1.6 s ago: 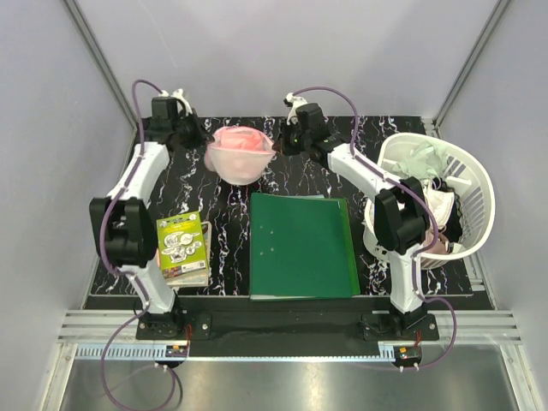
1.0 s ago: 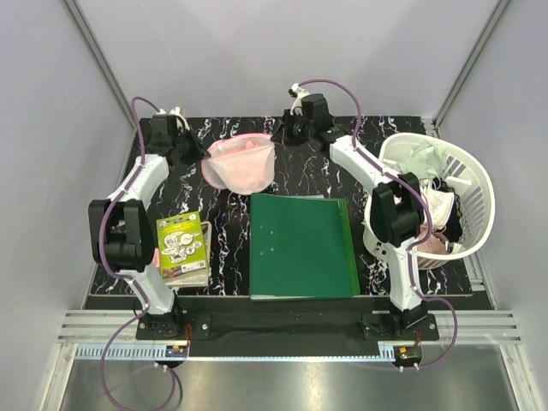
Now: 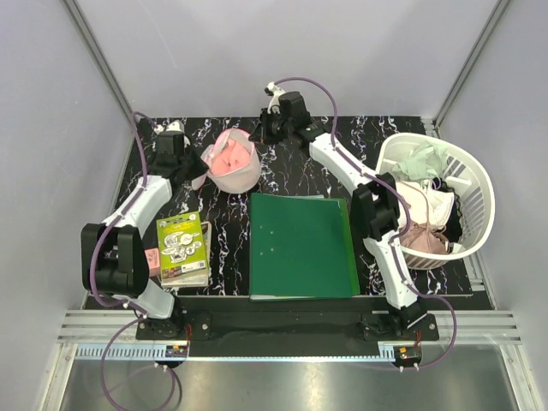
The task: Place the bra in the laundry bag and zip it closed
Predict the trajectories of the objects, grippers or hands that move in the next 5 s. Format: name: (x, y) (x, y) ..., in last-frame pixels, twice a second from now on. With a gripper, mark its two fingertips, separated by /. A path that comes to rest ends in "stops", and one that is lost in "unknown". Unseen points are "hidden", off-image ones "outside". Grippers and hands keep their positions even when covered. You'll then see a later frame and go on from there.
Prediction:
white mesh laundry bag with pink zipper: (230, 162) (228, 168) (226, 172) (225, 172) (231, 166) (238, 169) (235, 171) (232, 172) (232, 172) (231, 177) (247, 166)
robot's left gripper: (206, 167)/(206, 167) (177, 181)/(191, 164) (180, 201)/(183, 183) (180, 183)/(180, 183) (193, 141)/(193, 141) (226, 158)/(226, 158) (222, 150)/(246, 163) (193, 158)/(206, 149) (215, 147)/(225, 141) (214, 160)/(227, 154) (214, 170)/(227, 166)
robot's right gripper: (251, 139)/(251, 139) (252, 147)/(252, 147) (252, 147)/(252, 147) (251, 145)/(251, 145) (247, 144)/(247, 144) (254, 137)/(257, 138) (283, 128)/(292, 132) (242, 169)/(257, 172) (235, 172)/(247, 176) (238, 169)/(238, 169) (254, 154)/(254, 154)

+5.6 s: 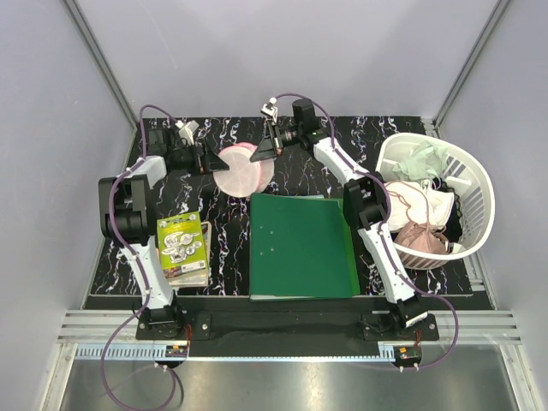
white mesh laundry bag with pink zipper: (243, 170) (243, 169) (230, 173) (230, 172) (231, 172) (232, 171) (233, 169) (234, 170) (234, 170) (232, 166) (239, 167)
robot's left gripper: (216, 170)/(228, 167) (226, 168)/(226, 168) (216, 176)/(216, 176) (215, 174)/(215, 174) (218, 172)/(218, 172) (198, 161)/(211, 153) (230, 197)/(242, 195) (232, 182)/(240, 181) (233, 176)/(233, 176) (214, 183)/(214, 183) (244, 178)/(244, 178)
robot's right gripper: (250, 161)/(250, 161) (249, 159)/(249, 160) (259, 154)/(274, 163) (245, 167)/(255, 178) (241, 173)/(244, 178) (241, 171)/(241, 171) (242, 166)/(242, 166) (242, 167)/(242, 167) (243, 168)/(243, 168) (242, 157)/(244, 160) (268, 159)/(284, 170)

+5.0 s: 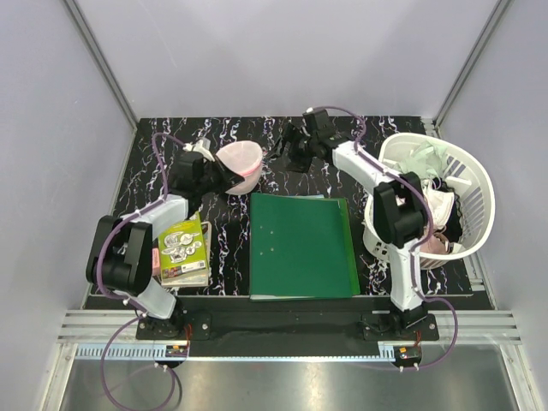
white mesh laundry bag with pink zipper: (239, 167) (238, 169) (236, 165) (237, 165) (243, 167) (248, 153) (254, 146) (254, 146) (255, 146) (251, 151) (248, 156)
robot's left gripper: (243, 178)/(243, 178) (249, 182)/(249, 182) (215, 178)/(215, 178) (236, 172)/(236, 172) (248, 181)/(248, 181) (207, 176)/(207, 176) (218, 174)/(221, 171) (222, 172)/(227, 168) (220, 175)/(228, 168) (219, 176)/(229, 168) (224, 169)/(236, 164)
robot's right gripper: (268, 158)/(284, 168) (249, 167)/(255, 175) (250, 153)/(250, 153) (261, 164)/(278, 174) (251, 165)/(257, 172) (252, 148)/(252, 148) (250, 153)/(264, 163) (254, 149)/(264, 161) (251, 146)/(257, 154) (248, 151)/(248, 151) (248, 159)/(248, 159)

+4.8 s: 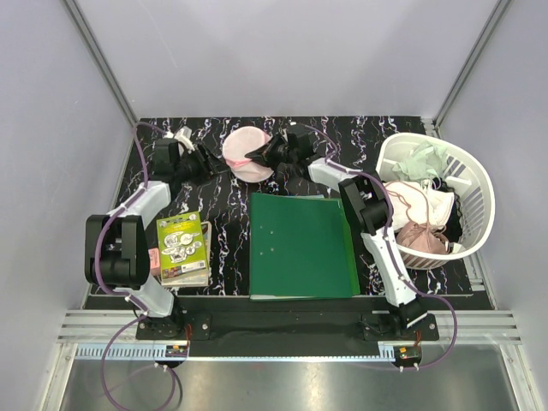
white mesh laundry bag with pink zipper: (249, 154) (247, 157) (247, 157) (247, 158) (249, 158) (252, 159) (261, 162) (264, 168) (262, 169) (259, 166) (256, 168)
robot's left gripper: (219, 174)/(229, 167) (232, 170)/(243, 168) (232, 171)/(242, 169) (234, 165)/(242, 163) (230, 164)/(230, 164) (236, 171)/(236, 171) (252, 164)/(252, 164) (259, 167)/(259, 167) (267, 172)/(267, 172) (235, 173)/(235, 173) (221, 170)/(239, 168)
robot's right gripper: (247, 158)/(247, 158) (247, 151)/(247, 151) (247, 152)/(247, 152) (246, 152)/(246, 152) (246, 153)/(246, 153) (241, 134)/(248, 142) (270, 157)/(286, 165) (269, 160)/(279, 174) (264, 161)/(265, 162) (269, 152)/(269, 152) (277, 154)/(291, 165)

